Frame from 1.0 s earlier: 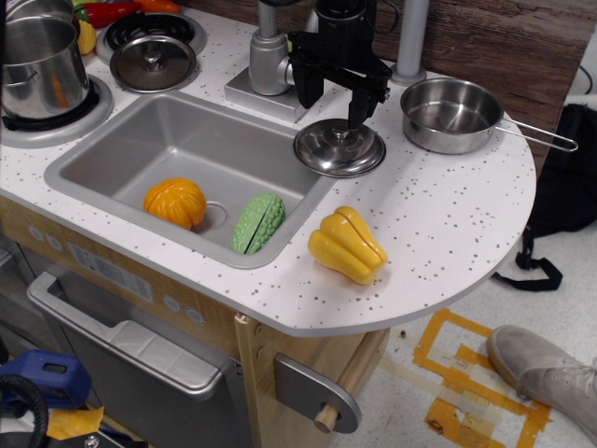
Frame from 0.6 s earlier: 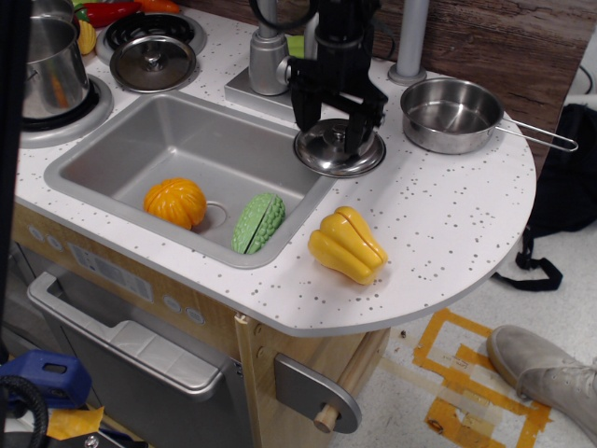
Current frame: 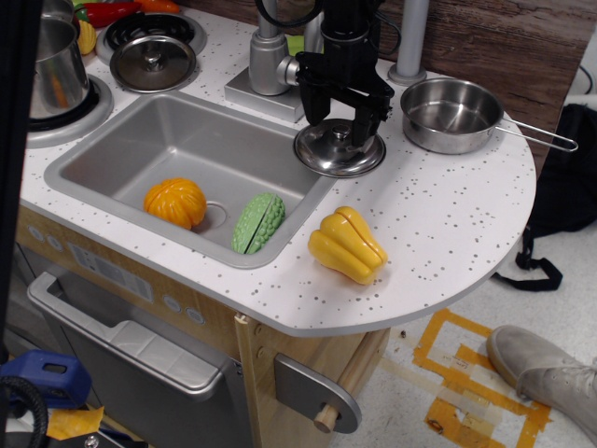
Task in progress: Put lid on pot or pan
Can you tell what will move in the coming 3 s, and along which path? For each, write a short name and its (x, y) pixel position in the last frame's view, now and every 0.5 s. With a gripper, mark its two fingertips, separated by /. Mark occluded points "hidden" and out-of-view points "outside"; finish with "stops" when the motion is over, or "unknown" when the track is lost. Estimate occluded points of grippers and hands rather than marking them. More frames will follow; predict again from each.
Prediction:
steel lid: (340, 147) (333, 146) (326, 145) (370, 102) (420, 81) (439, 95) (451, 107)
black robot gripper: (314, 125)/(359, 147) (318, 129)/(347, 143) (321, 133)/(334, 140) (364, 89)/(379, 96) (413, 68)/(429, 75) (432, 83)/(449, 90) (440, 100)/(468, 108)

